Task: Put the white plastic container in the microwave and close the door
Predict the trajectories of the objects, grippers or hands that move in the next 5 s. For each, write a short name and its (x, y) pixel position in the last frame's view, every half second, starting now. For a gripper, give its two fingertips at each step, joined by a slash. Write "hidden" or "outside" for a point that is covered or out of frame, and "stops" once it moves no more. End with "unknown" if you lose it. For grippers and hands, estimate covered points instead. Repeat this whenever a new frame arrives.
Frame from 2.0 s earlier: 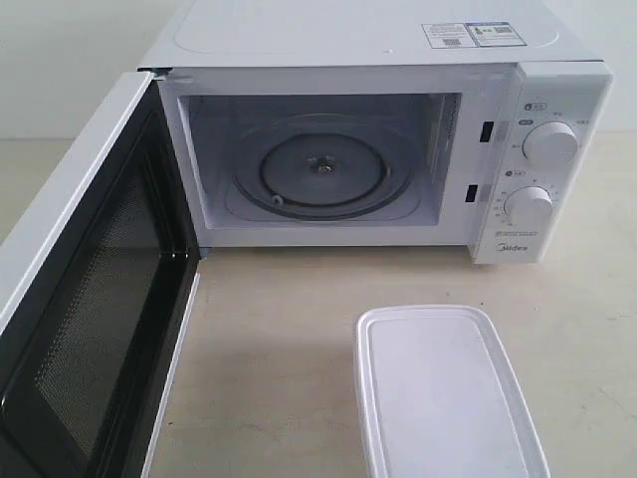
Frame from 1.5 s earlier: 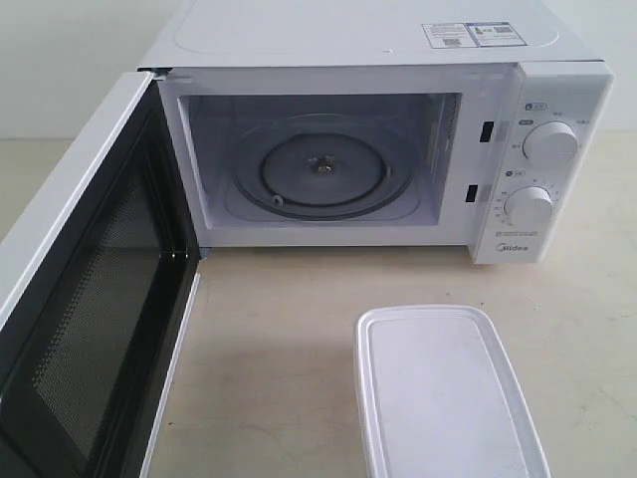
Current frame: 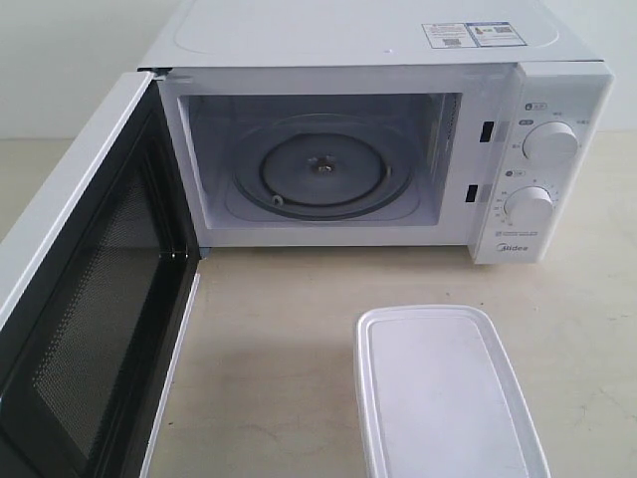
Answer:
robot's right gripper: outside outside outside outside (623, 166)/(623, 166) (511, 177)/(511, 177) (514, 201)/(514, 201) (527, 329)/(528, 330) (525, 375)/(550, 404) (510, 369)/(537, 395) (491, 388)/(520, 410)

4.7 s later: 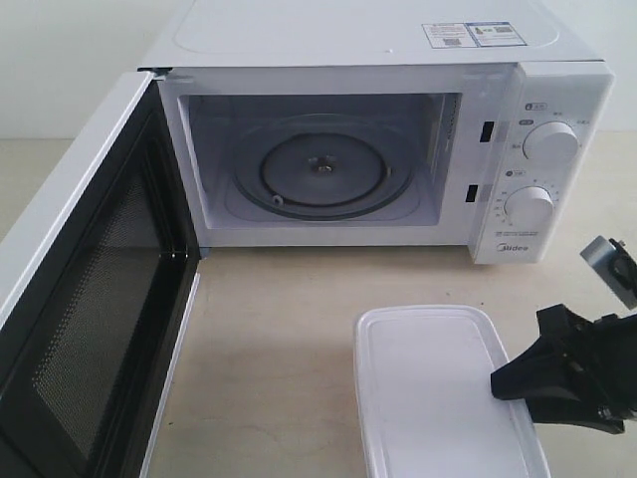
white plastic container: (448, 406) (445, 406) (437, 402) (425, 388) (413, 362) (391, 334) (375, 305) (390, 271) (417, 255) (423, 265) (410, 249)
robot's right gripper: (492, 384)/(521, 407) (490, 389)/(518, 410) (496, 397)/(504, 404) (496, 396)/(500, 399) (490, 359)/(492, 361) (484, 332)/(486, 334) (451, 316)/(454, 318) (481, 284)/(483, 287) (497, 258)/(499, 261) (520, 256)/(523, 259) (487, 246)/(490, 248)

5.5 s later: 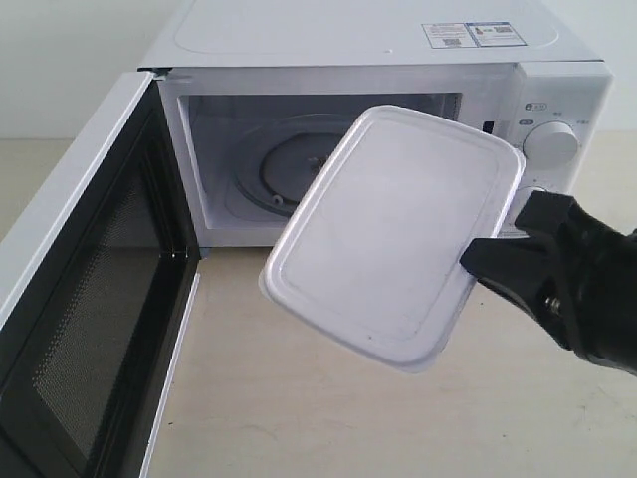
white plastic container: (393, 238) (378, 264) (356, 251) (334, 232) (318, 196) (325, 166) (320, 154) (309, 153) (319, 153) stops
robot's right gripper: (470, 256)/(473, 259) (454, 286)/(457, 289) (418, 285)/(420, 288) (391, 245)/(392, 248) (352, 219)/(353, 222) (364, 191)/(365, 194) (338, 166)/(339, 169) (331, 164)/(332, 167) (333, 154)/(334, 157) (339, 172)/(340, 175) (332, 167)/(333, 171)

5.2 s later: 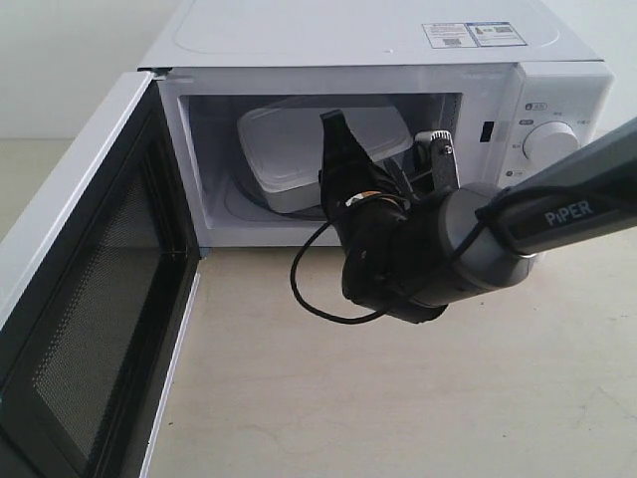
robot's right gripper: (337, 166)/(337, 169) (330, 146)/(340, 177) (323, 172)/(335, 201) (264, 198)/(294, 210) (275, 232)/(278, 231) (283, 226)/(286, 225) (296, 214)/(299, 214) (318, 194)/(321, 194) (295, 195)/(297, 195) (300, 175)/(302, 175) (294, 176)/(296, 176)

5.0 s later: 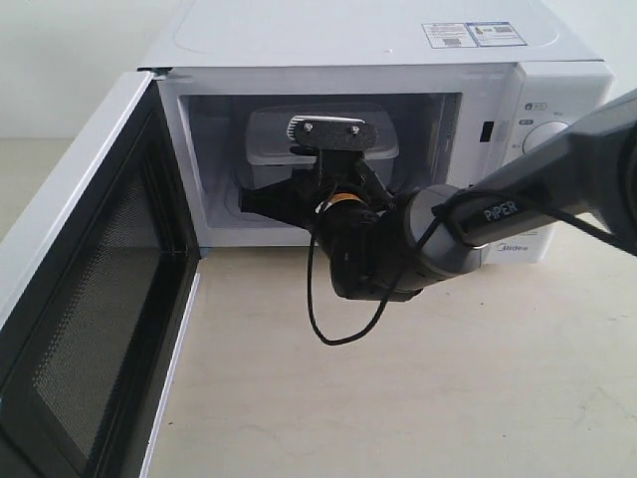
robot's right gripper: (294, 176)/(296, 176) (295, 195)/(297, 195) (348, 274)/(351, 273) (388, 276)/(391, 275) (383, 353)/(386, 350) (401, 335)/(404, 332) (407, 330)/(410, 328) (456, 127)/(460, 125) outside outside (581, 28)/(586, 27)

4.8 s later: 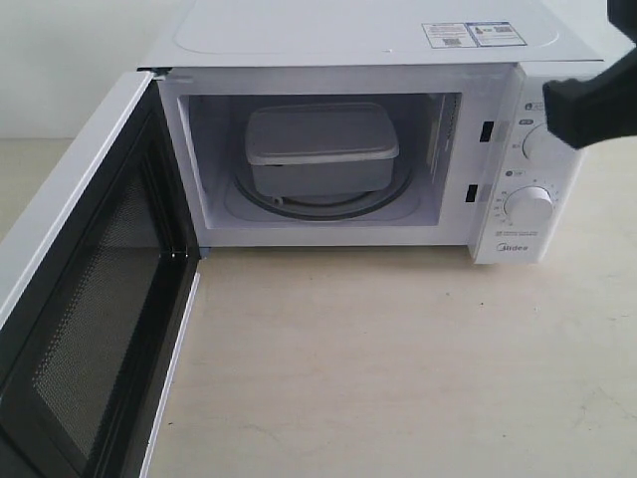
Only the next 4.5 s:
microwave door: (92, 291) (92, 291) (92, 291) (92, 291) (92, 291) (92, 291) (103, 295) (196, 297) (262, 254) (315, 201)
robot's left gripper: outside outside outside outside outside outside outside (142, 285)/(144, 287) (257, 180)/(260, 181) (299, 134)/(302, 135)
robot's right gripper: outside outside (553, 159)/(556, 158) (609, 150)/(612, 149) (607, 162)/(610, 161) (609, 173)/(612, 172) (603, 184)/(606, 184) (632, 52)/(635, 52) outside outside

